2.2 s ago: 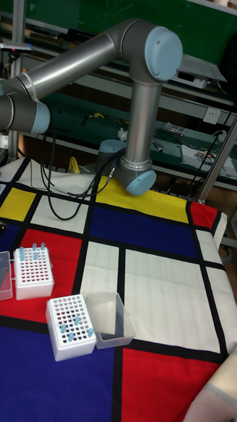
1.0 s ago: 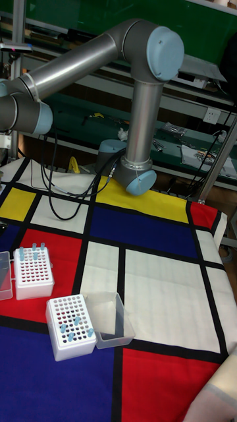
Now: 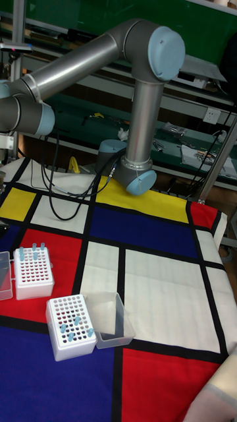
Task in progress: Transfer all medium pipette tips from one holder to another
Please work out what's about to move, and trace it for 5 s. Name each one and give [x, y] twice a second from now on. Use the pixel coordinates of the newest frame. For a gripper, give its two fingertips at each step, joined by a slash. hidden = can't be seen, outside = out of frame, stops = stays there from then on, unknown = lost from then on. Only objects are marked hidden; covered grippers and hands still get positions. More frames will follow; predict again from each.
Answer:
white pipette tip holder with clear hinged lid: [30, 274] [29, 273] [27, 275] [24, 279] [23, 280] [22, 280] [22, 280] stops

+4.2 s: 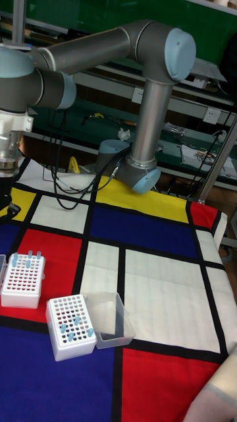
translucent blue pipette tip: hidden hidden hidden hidden hidden hidden hidden hidden hidden [2, 249] [13, 247]
black two-finger gripper: outside outside [0, 219]/[2, 220] outside outside outside outside outside outside [1, 242]/[6, 243] [12, 241]/[17, 242]

